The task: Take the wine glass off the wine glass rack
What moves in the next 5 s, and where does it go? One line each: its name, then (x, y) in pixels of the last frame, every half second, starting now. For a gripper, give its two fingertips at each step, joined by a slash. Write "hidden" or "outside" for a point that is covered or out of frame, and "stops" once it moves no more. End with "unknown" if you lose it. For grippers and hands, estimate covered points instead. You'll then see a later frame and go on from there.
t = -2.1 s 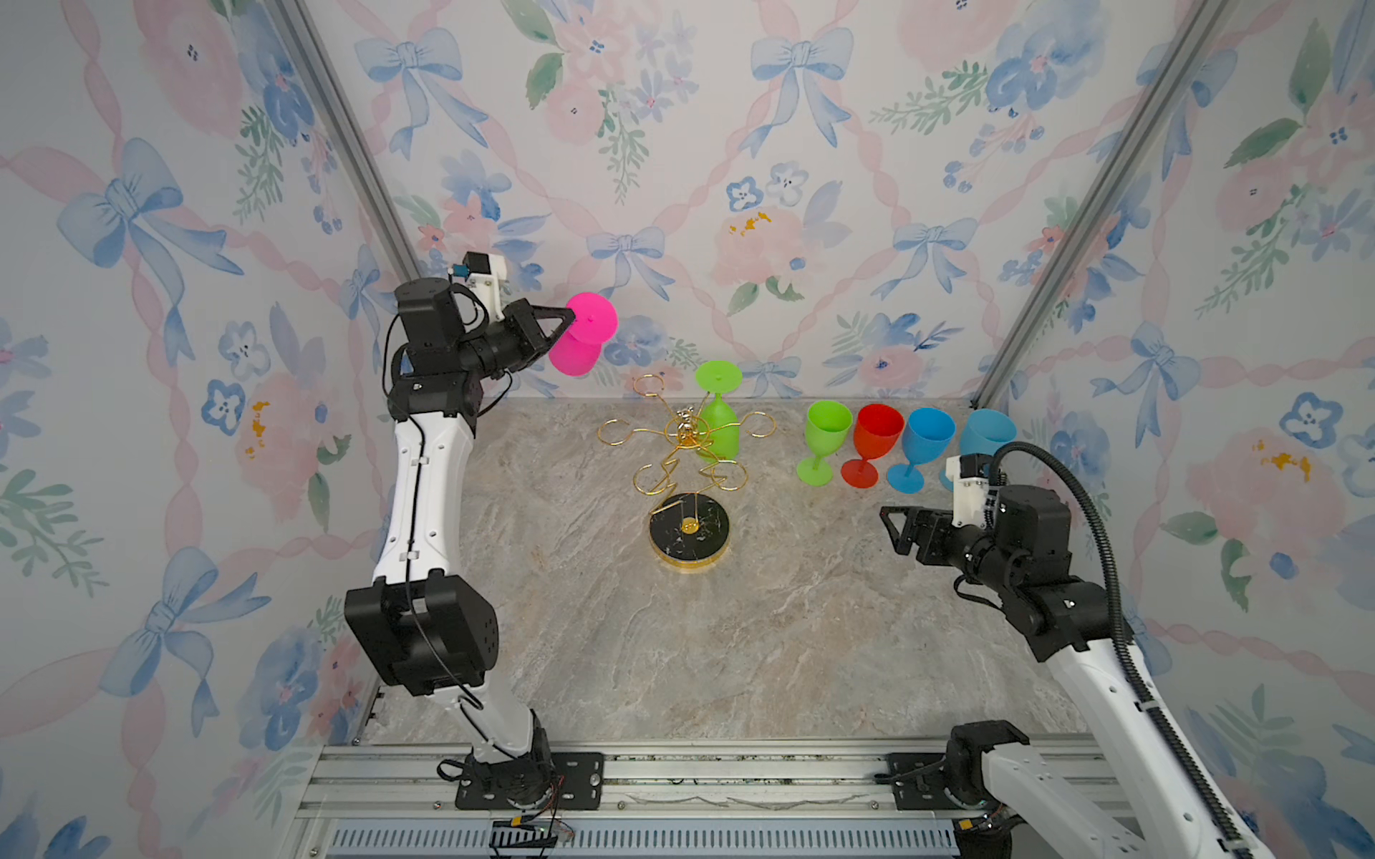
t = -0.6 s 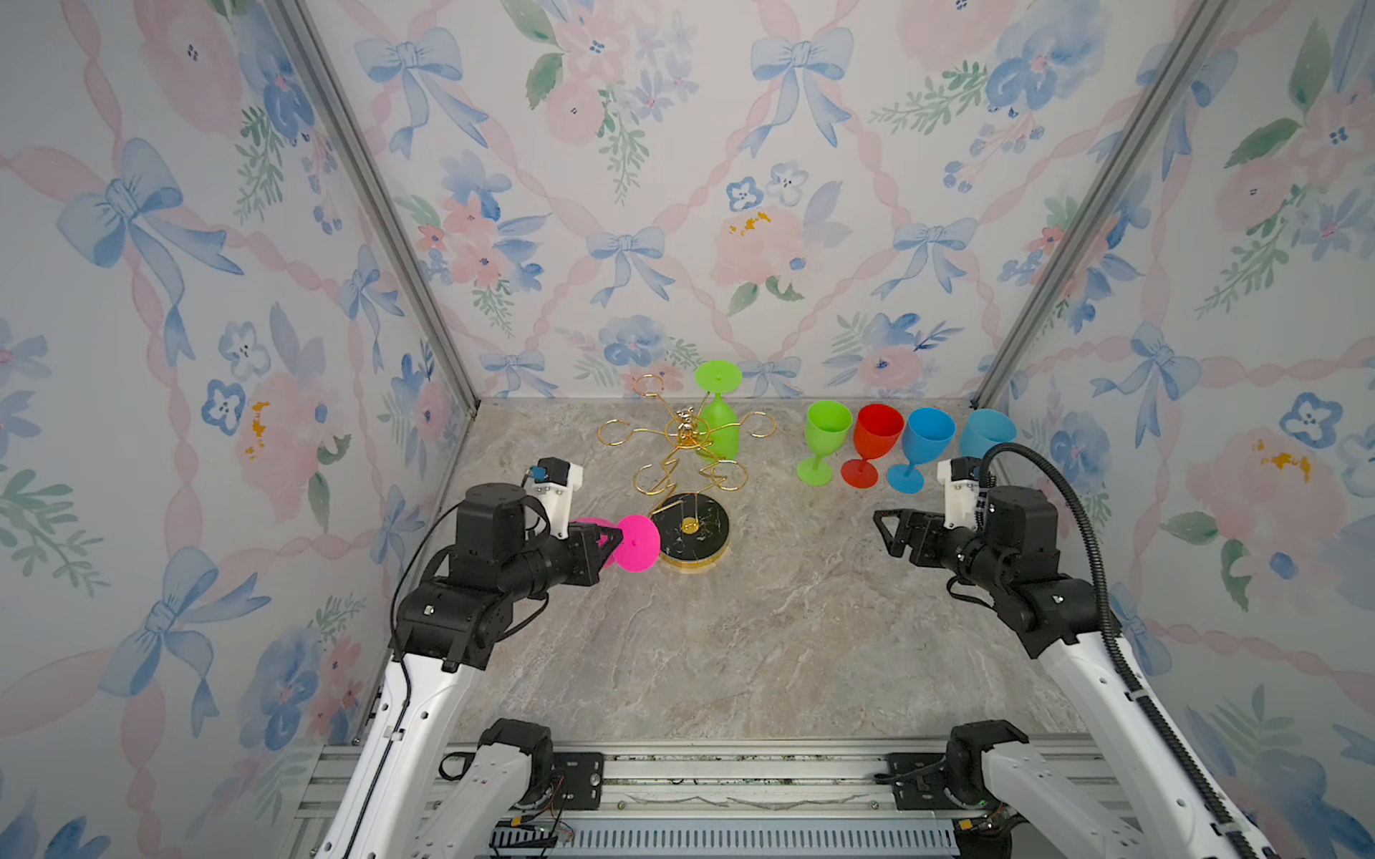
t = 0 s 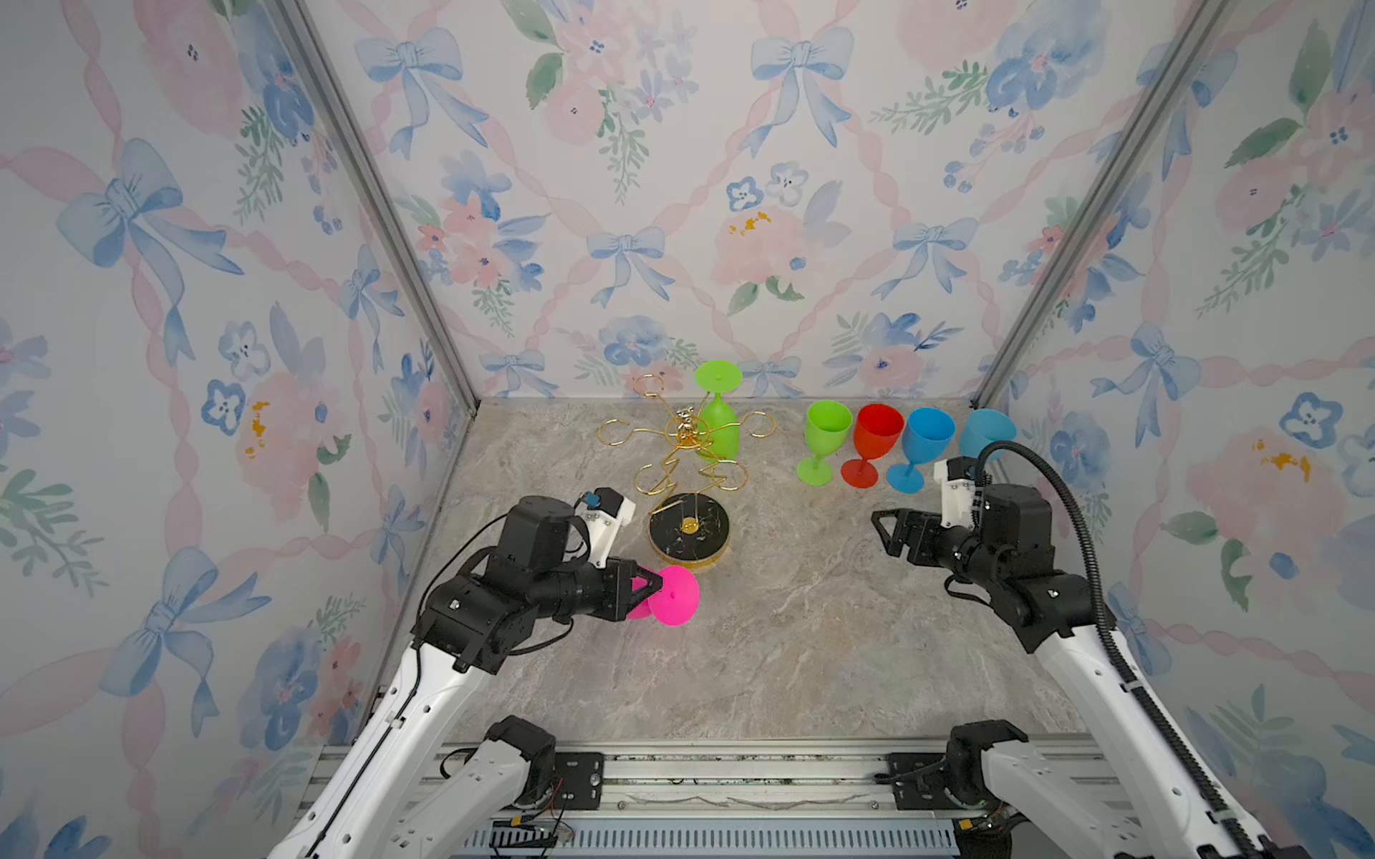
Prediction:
pink wine glass: (651, 591) (754, 598) (817, 596) (796, 570) (797, 572) (798, 573) (795, 569) (797, 567) (800, 569) (804, 567) (807, 551)
robot's left gripper: (657, 582)/(659, 582) (753, 617)/(754, 619) (838, 627)/(840, 630) (797, 632)/(797, 635) (790, 647)/(789, 649) (769, 641)/(768, 642) (765, 628)/(764, 629) (765, 626)/(764, 627) (765, 627)/(764, 628) (765, 625)/(761, 628) (769, 617)/(751, 635)
robot's right gripper: (873, 516)/(916, 521) (875, 516)/(919, 523) (885, 519)/(932, 529) (880, 506)/(924, 517) (850, 513)/(886, 525) (839, 529)/(870, 540) (831, 541)/(851, 550) (830, 548)/(841, 553) (835, 557)/(840, 559) (842, 561)/(844, 561) (844, 542)/(846, 542)

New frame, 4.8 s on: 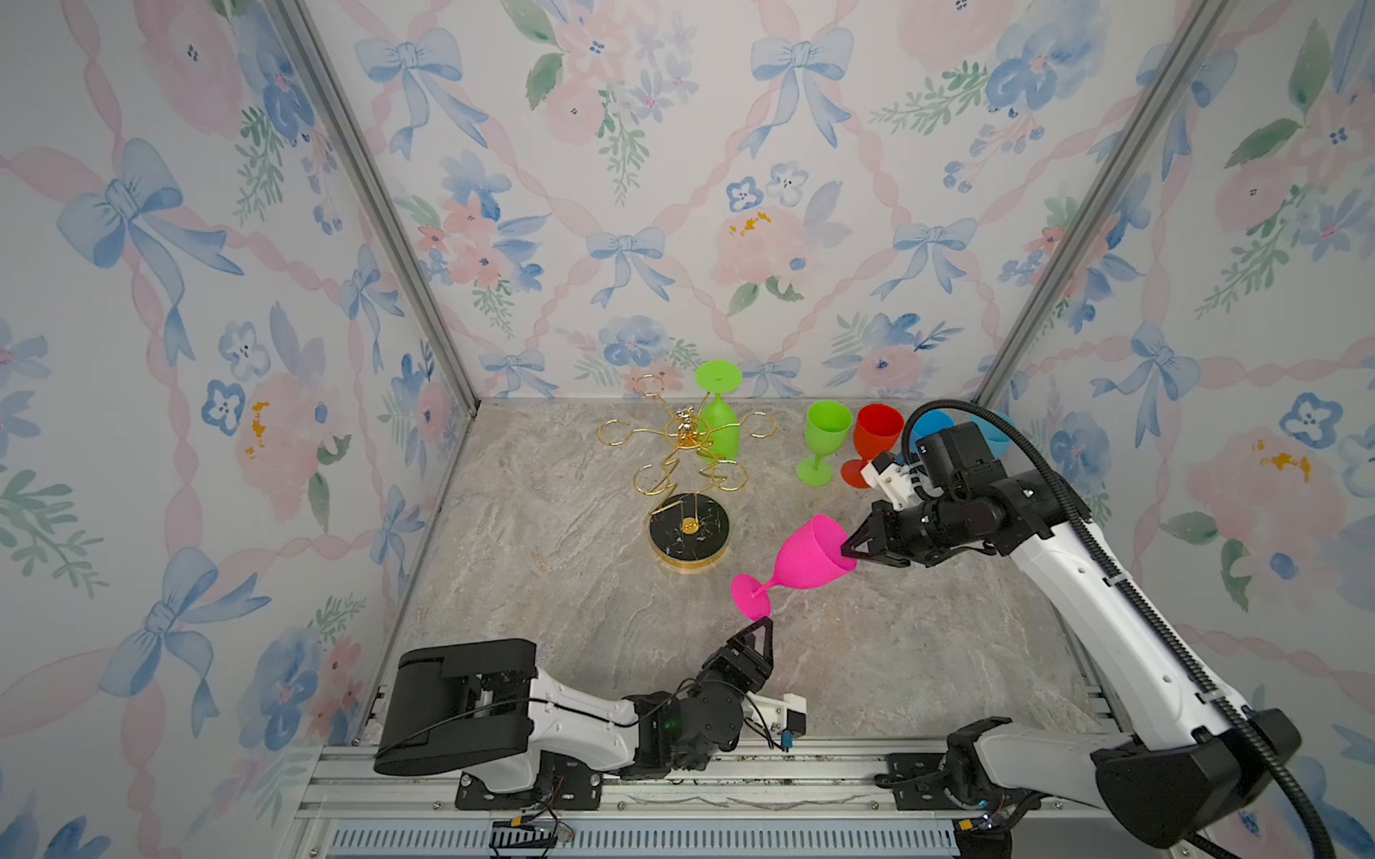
pink wine glass: (804, 560) (815, 535) (832, 505) (821, 490) (809, 484) stops
robot's left gripper: (770, 620)/(753, 634) (753, 604)/(746, 630) (689, 550)/(724, 589) (608, 513)/(667, 536) (540, 500)/(606, 503) (508, 494)/(573, 488) (486, 495)/(547, 483) (491, 495)/(551, 483) stops
robot's right gripper: (844, 551)/(845, 551) (857, 530)/(858, 531) (868, 495)/(870, 495) (847, 470)/(848, 470) (834, 464)/(836, 464) (828, 464)/(829, 463) (825, 465)/(830, 464) (818, 465)/(835, 464) (825, 433)/(860, 432) (821, 382)/(835, 397) (779, 372)/(787, 387)

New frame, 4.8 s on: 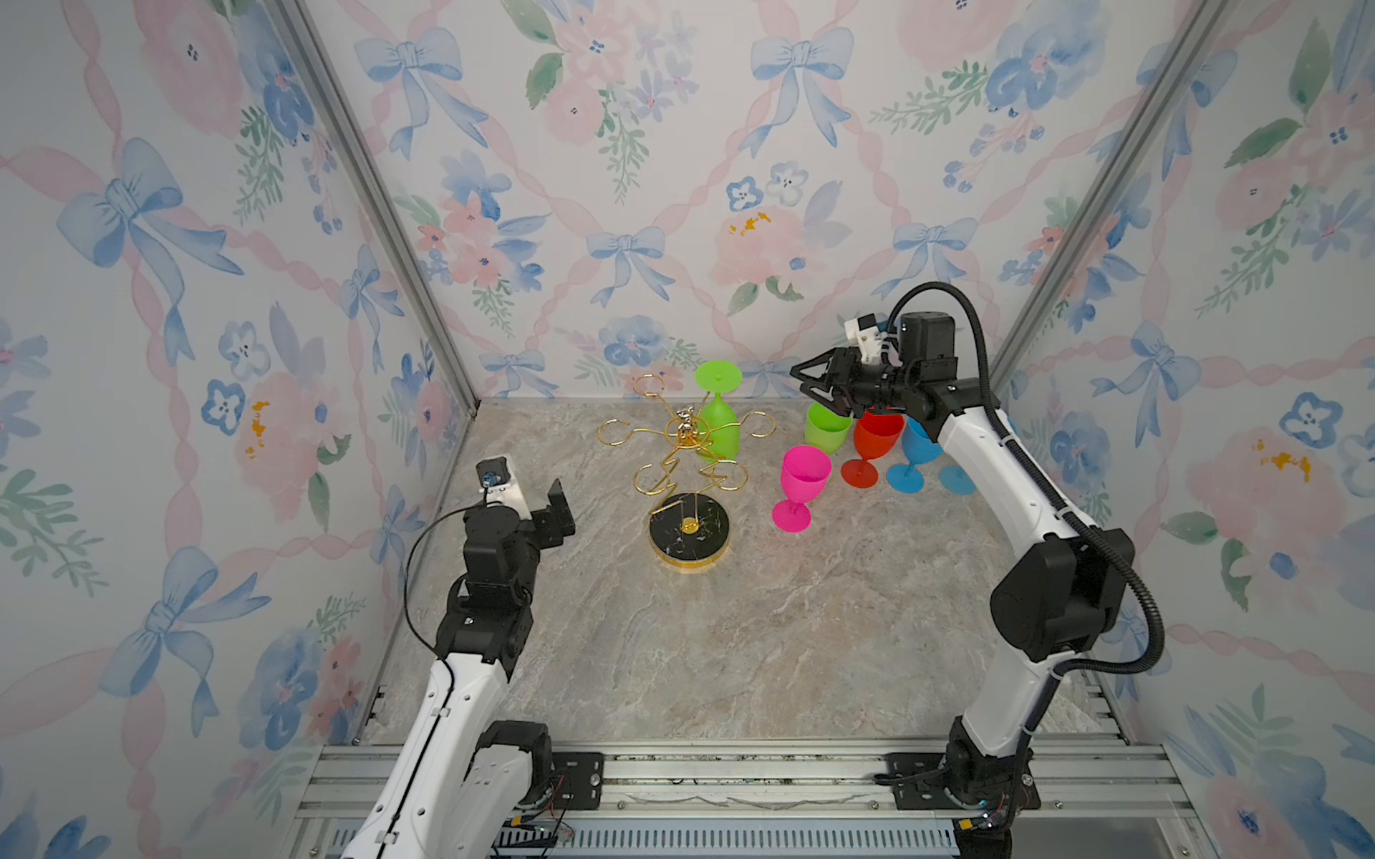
robot's right gripper: (792, 371)/(801, 387) (763, 374)/(769, 387) (741, 373)/(746, 386) (732, 368)/(736, 380) (731, 371)/(734, 380) (730, 375)/(732, 378) (731, 376)/(732, 377) (732, 376)/(733, 377) (734, 381)/(734, 383) (729, 386)/(729, 387) (733, 396)/(733, 397)

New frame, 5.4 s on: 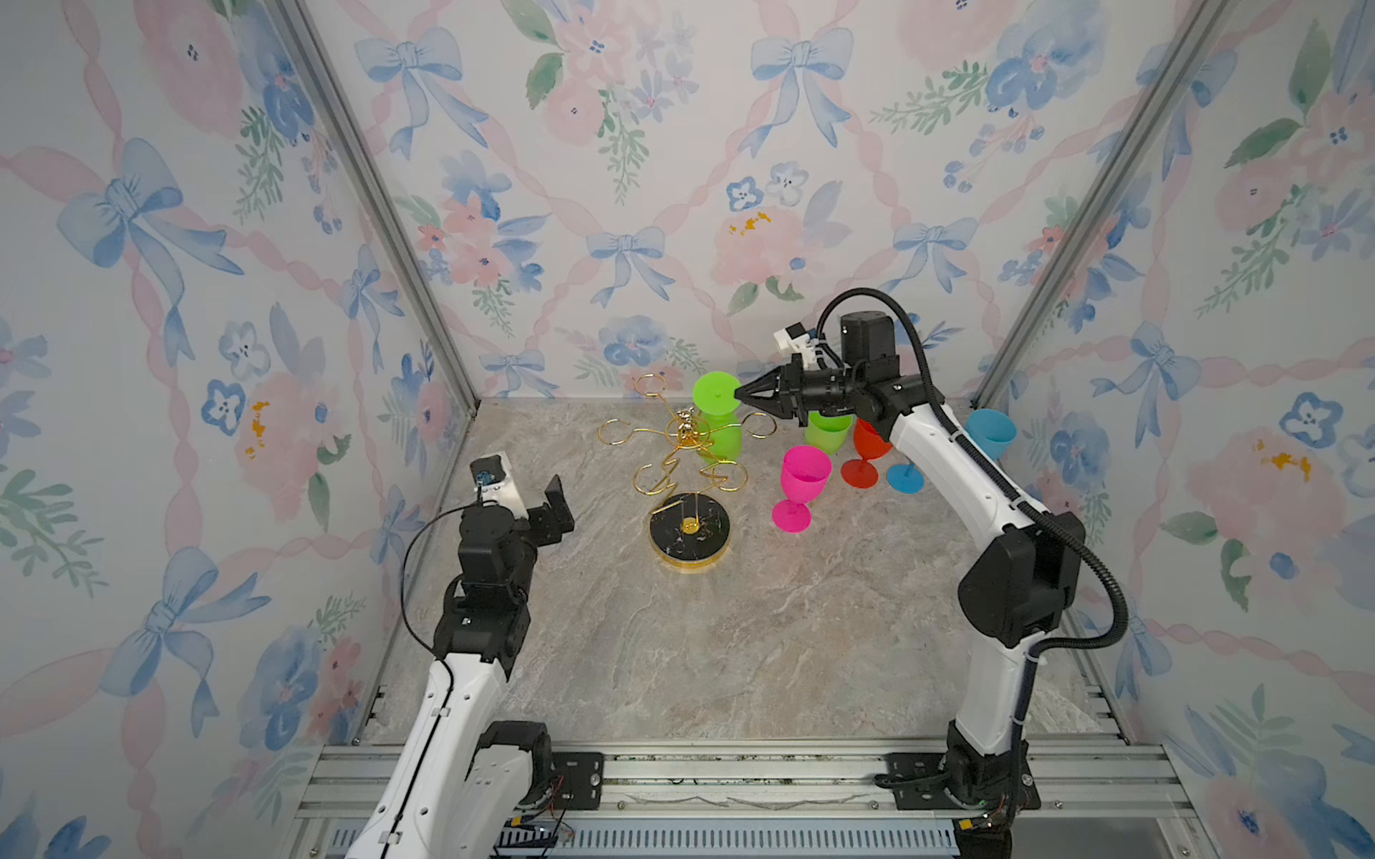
green wine glass: (718, 421) (732, 417) (759, 411) (808, 403) (839, 431) (865, 467) (834, 507) (820, 536) (815, 545) (813, 553) (819, 567)
robot's left gripper: (498, 491)/(556, 480) (499, 491)/(557, 480) (499, 491)/(557, 480) (495, 491)/(554, 479) (528, 465)/(584, 466) (624, 498)/(656, 523) (736, 564)/(757, 598) (774, 564)/(789, 589) (792, 576)/(799, 588) (796, 581)/(798, 583) (805, 585)/(806, 587)
robot's right gripper: (735, 394)/(736, 395) (755, 386)/(755, 387) (777, 388)/(777, 390) (818, 377)/(818, 378) (868, 428)/(869, 428) (877, 492)/(878, 491) (841, 539)/(842, 538) (838, 576)/(838, 574) (832, 583)/(833, 581) (836, 584)/(836, 582) (833, 595)/(848, 570)

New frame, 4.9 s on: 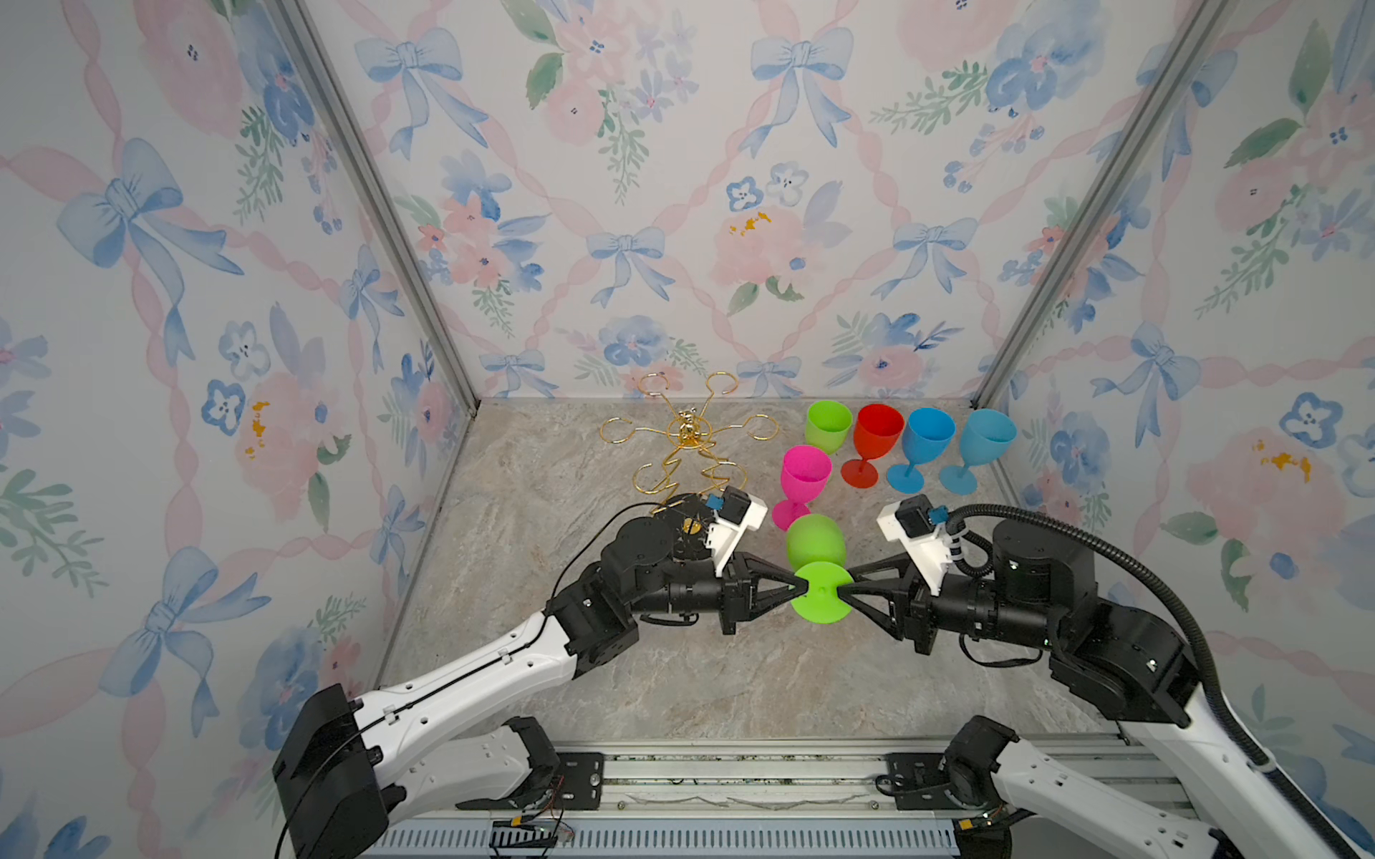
green wine glass: (819, 565) (821, 578) (794, 558) (775, 552) (768, 568) (765, 575) stops
robot's left gripper: (804, 584)/(805, 586) (808, 598)/(809, 600) (794, 612)/(795, 615) (784, 636)/(785, 639) (764, 642)/(765, 644) (743, 636)/(742, 638) (739, 630)/(739, 631) (737, 629)/(737, 631) stops
robot's right gripper: (837, 590)/(845, 576) (845, 584)/(871, 552) (860, 541)/(897, 525) (841, 514)/(876, 512) (837, 507)/(867, 514) (806, 510)/(837, 515) (799, 529)/(821, 531) (789, 540)/(805, 542) (791, 548)/(800, 549) stops

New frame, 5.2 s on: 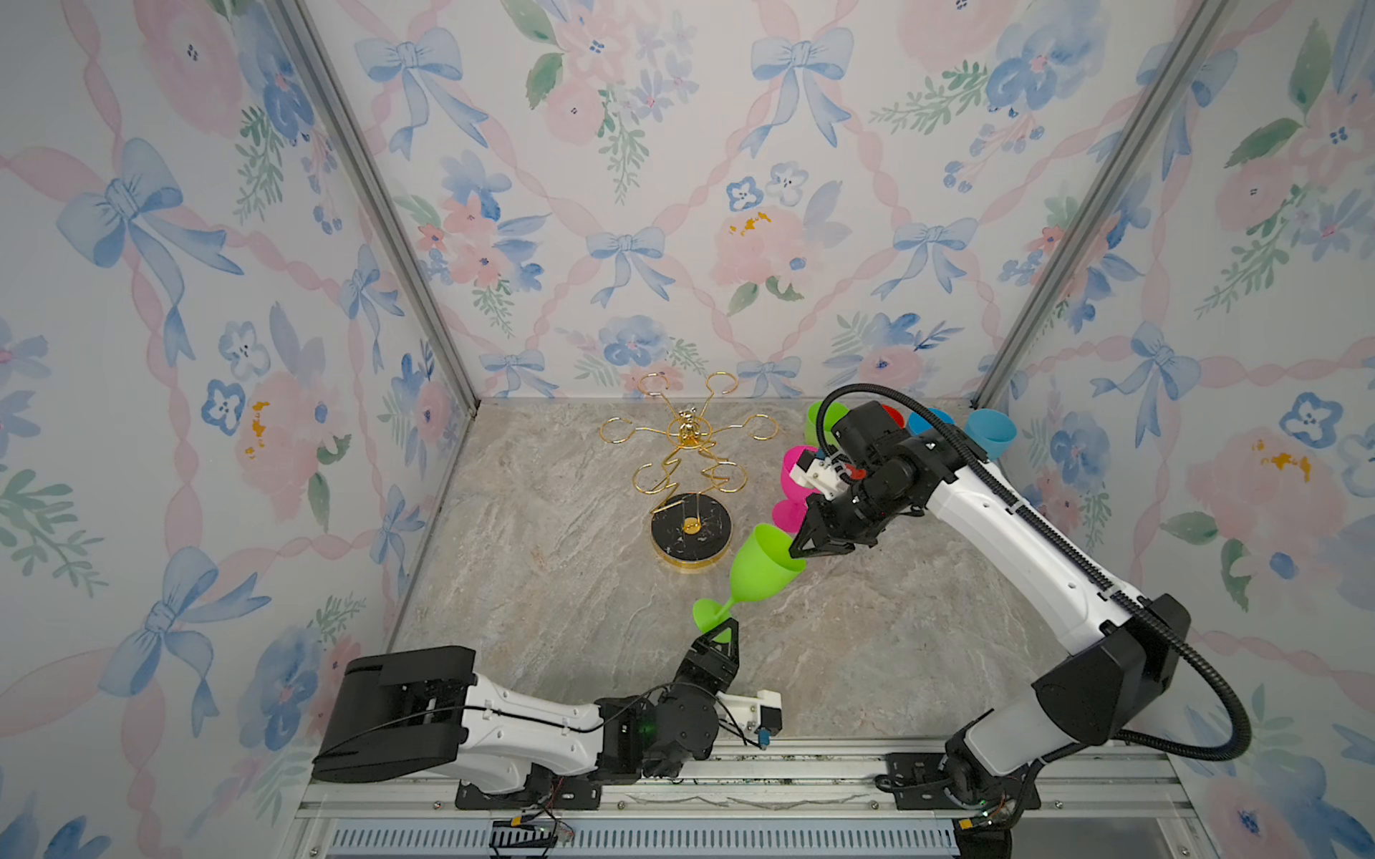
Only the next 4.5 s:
green wine glass: (754, 573) (788, 552) (855, 550) (887, 524) (864, 498) (855, 487) stops
robot's left gripper: (735, 622)/(726, 636) (736, 613)/(736, 648) (688, 576)/(725, 622) (590, 565)/(659, 587) (556, 561)/(627, 568) (556, 550)/(624, 553) (544, 531)/(608, 528) (546, 525)/(609, 520) (544, 524)/(607, 519) (525, 520)/(584, 509)
robot's right gripper: (792, 554)/(793, 554) (826, 536)/(827, 536) (888, 535)/(890, 535) (919, 513)/(921, 513) (893, 480)/(895, 480) (886, 472)/(887, 472) (883, 470)/(885, 471) (880, 470)/(884, 471) (871, 468)/(894, 470) (899, 445)/(957, 452)

